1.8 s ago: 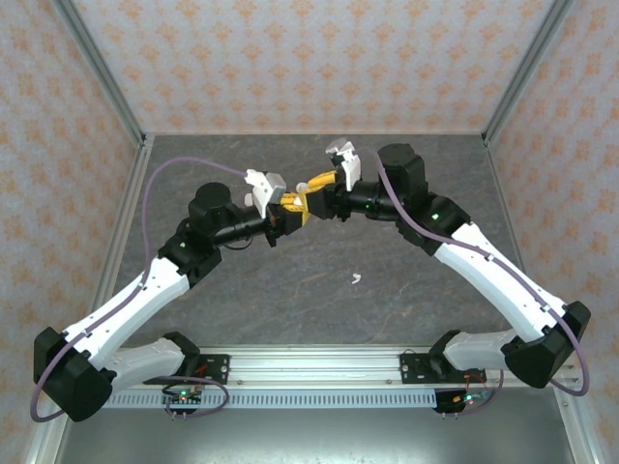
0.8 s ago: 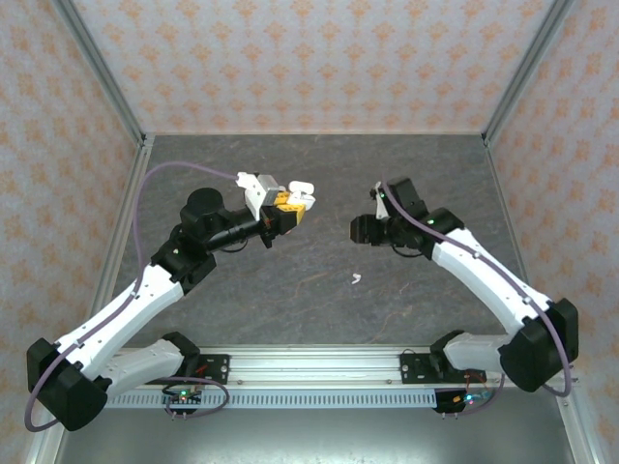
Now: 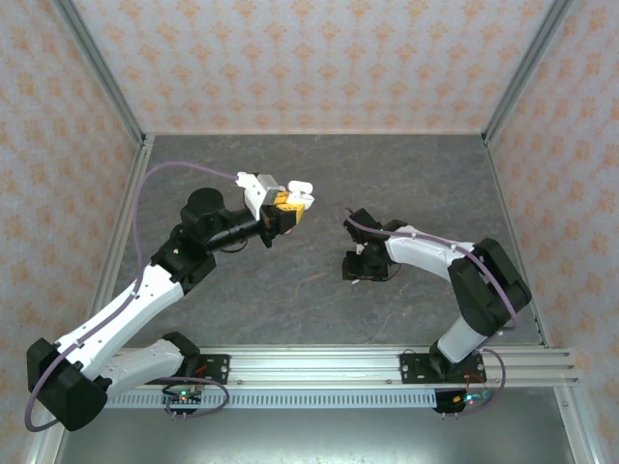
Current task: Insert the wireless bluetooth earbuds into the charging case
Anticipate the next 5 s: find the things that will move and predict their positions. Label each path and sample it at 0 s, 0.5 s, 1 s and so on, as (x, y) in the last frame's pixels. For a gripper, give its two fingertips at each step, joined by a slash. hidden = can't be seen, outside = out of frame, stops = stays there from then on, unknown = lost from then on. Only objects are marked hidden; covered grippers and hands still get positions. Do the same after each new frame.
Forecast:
white earbud: (356, 278) (354, 278) (353, 278) (351, 278) hidden hidden (327, 192) (321, 196) (318, 198) (315, 196) (314, 193)
robot's right gripper: (349, 276)/(363, 277) (346, 273)/(358, 273) (346, 274)/(355, 274) (348, 274)/(353, 273) (344, 252)/(350, 250) (337, 194)/(342, 192) (329, 181)/(334, 177) (320, 184)/(325, 180) (320, 190)/(325, 187) (315, 190)/(323, 185) (317, 182)/(331, 175)

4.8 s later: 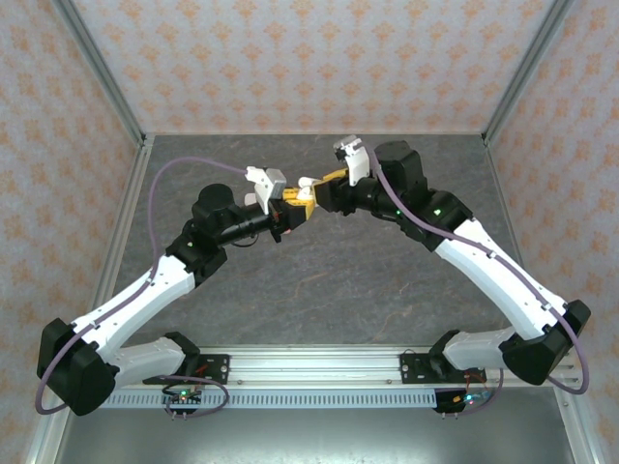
white charging case: (309, 193) (309, 190) (309, 187) (307, 180) (307, 177) (307, 178) (308, 179) (309, 180) (309, 181) (308, 180) (305, 179)
white earbud: (313, 194) (314, 191) (315, 188) (314, 180) (313, 177) (314, 178) hidden hidden hidden hidden hidden
white earbud: (306, 191) (305, 188) (305, 185) (302, 178) (302, 175) (303, 176) hidden hidden hidden hidden hidden
robot's left gripper: (310, 197)/(313, 201) (310, 195)/(313, 200) (310, 192)/(313, 196) (307, 184)/(311, 188) stops
robot's right gripper: (314, 187)/(325, 180) (323, 174)/(352, 163) (347, 163)/(371, 164) (348, 153)/(359, 158) (324, 164)/(331, 168) (315, 168)/(319, 169) (313, 169)/(318, 169) (314, 172)/(320, 168) (316, 173)/(323, 167) (319, 177)/(326, 168) (321, 179)/(333, 170)

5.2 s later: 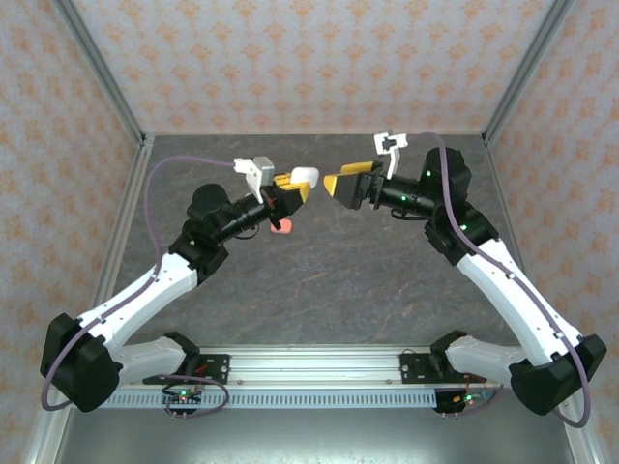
white charging case: (304, 178) (286, 165) (267, 173) (255, 191) (254, 212) (256, 219) (258, 221) hidden hidden (258, 222) (258, 222)
robot's left gripper: (303, 179)/(307, 183) (286, 168)/(290, 171) (267, 176)/(272, 177) (254, 197)/(260, 197) (256, 214)/(261, 213) (258, 222)/(263, 221) (259, 223)/(263, 222) (254, 224)/(264, 222) (249, 224)/(263, 222) (235, 215)/(254, 213) (194, 202)/(223, 198)
robot's right gripper: (326, 180)/(342, 170) (346, 193)/(370, 183) (355, 214)/(383, 211) (353, 221)/(381, 223) (353, 221)/(381, 224) (353, 221)/(381, 224) (353, 223)/(381, 226) (351, 224)/(380, 227) (351, 224)/(380, 228) (374, 203)/(407, 211) (429, 191)/(464, 205)

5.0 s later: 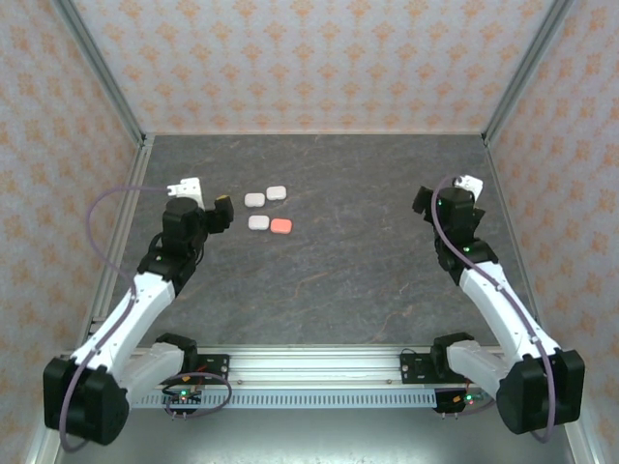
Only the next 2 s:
robot's left gripper: (193, 202)/(223, 198) (168, 196)/(208, 190) (179, 197)/(218, 193) (192, 219)/(227, 219) (187, 224)/(221, 222)
robot's right gripper: (430, 191)/(465, 205) (423, 217)/(457, 226) (426, 212)/(459, 222) stops

